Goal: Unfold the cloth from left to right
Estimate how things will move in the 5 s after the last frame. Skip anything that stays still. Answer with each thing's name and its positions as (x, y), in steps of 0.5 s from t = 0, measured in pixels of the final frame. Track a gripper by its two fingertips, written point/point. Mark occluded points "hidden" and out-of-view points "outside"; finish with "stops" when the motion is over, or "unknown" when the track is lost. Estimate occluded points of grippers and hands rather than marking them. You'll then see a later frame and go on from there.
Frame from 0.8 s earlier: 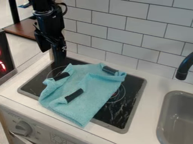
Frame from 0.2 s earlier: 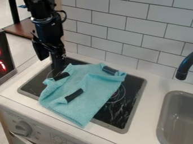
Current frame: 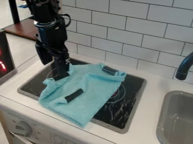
light blue cloth: (81, 91) (81, 91) (81, 91) (81, 91) (80, 91) (80, 90) (79, 90) (79, 90) (84, 93) (89, 98) (92, 100)
black robot gripper: (46, 65)/(62, 79) (55, 73)/(72, 89) (62, 80)/(79, 97) (67, 85)/(82, 101) (70, 90)/(81, 102) (72, 96)/(78, 103) (76, 96)/(79, 100) (83, 92)/(86, 95) (99, 102)/(102, 105) (116, 115)/(121, 118) (126, 121)/(133, 127)

